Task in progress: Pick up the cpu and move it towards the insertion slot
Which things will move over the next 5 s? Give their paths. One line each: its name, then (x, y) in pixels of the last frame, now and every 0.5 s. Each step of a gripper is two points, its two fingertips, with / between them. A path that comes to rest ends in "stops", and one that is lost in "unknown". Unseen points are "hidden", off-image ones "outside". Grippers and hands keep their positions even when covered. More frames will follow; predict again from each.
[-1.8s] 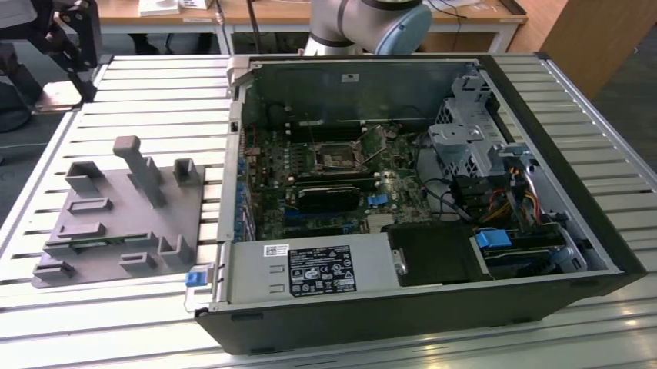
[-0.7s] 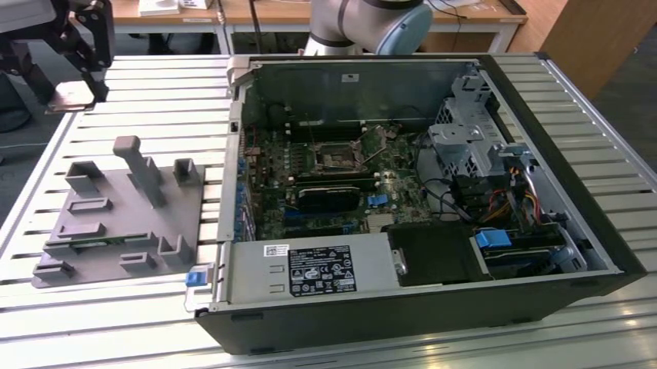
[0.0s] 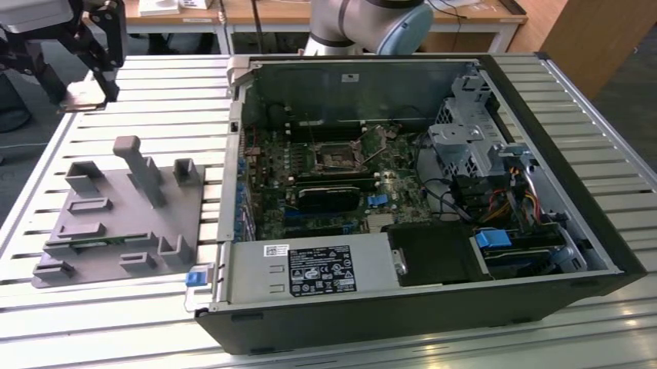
square silver CPU chip: (84, 95) (93, 95) (102, 95) (110, 95) (118, 95) (125, 94) (132, 94) (140, 94) (147, 94) (154, 94) (162, 94)
gripper: (109, 95)/(64, 97) (119, 95)/(73, 96) (127, 94)/(82, 96) (135, 94)/(90, 96) (142, 94)/(98, 96) (150, 94)/(106, 96) (157, 94)/(113, 95) (163, 93)/(120, 95) (171, 93)/(127, 95) (178, 93)/(135, 95) (186, 93)/(143, 94)

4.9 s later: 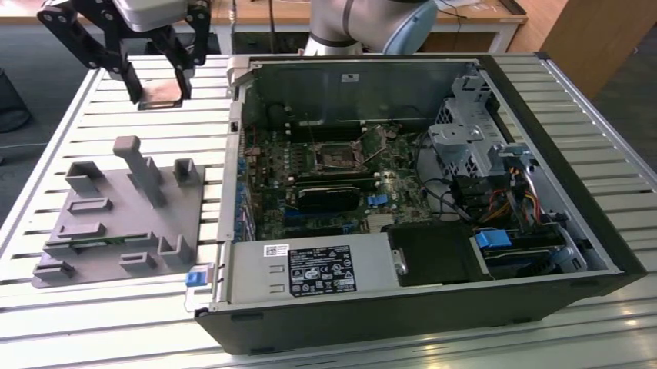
square silver CPU chip: (160, 94) (169, 93) (177, 92) (184, 91) (191, 91) (197, 90) (205, 89) (212, 88) (220, 88) (227, 87) (235, 86)
gripper: (184, 93)/(142, 95) (192, 92)/(149, 94) (200, 91)/(157, 93) (207, 90)/(165, 92) (214, 90)/(173, 91) (220, 89)/(179, 91) (227, 89)/(186, 90) (234, 88)/(194, 90) (242, 88)/(201, 89) (249, 87)/(209, 88) (257, 86)/(217, 88)

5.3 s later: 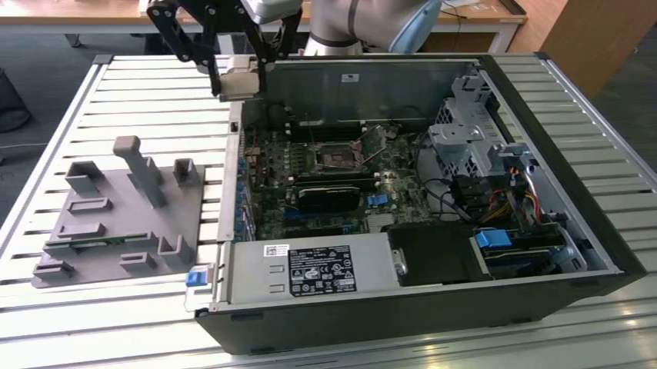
square silver CPU chip: (239, 85) (246, 84) (254, 82) (264, 79) (274, 77) (281, 73) (287, 69) (293, 65) (298, 62) (304, 59) (309, 56)
gripper: (261, 86)/(221, 87) (267, 85)/(227, 86) (273, 83)/(234, 84) (284, 81)/(245, 82) (294, 78)/(256, 79) (300, 74)/(263, 75) (305, 69)/(269, 70) (309, 65)/(274, 66) (314, 61)/(279, 62) (319, 57)/(285, 57) (324, 54)/(290, 55)

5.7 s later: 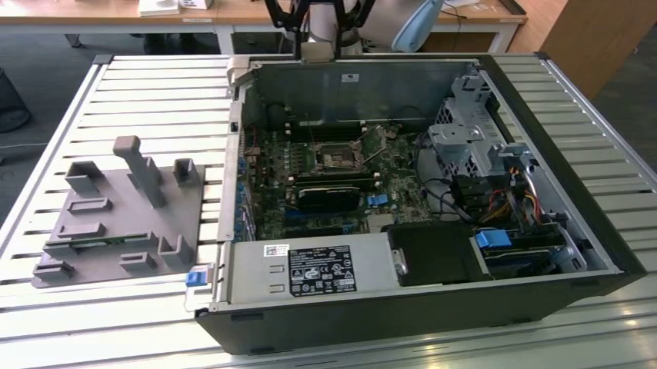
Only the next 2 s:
square silver CPU chip: (317, 52) (324, 52) (330, 51) (337, 51) (343, 51)
gripper: (332, 53)/(299, 54) (338, 52)/(306, 53) (345, 52)/(312, 53) (351, 52)/(319, 52) (357, 52)/(325, 52)

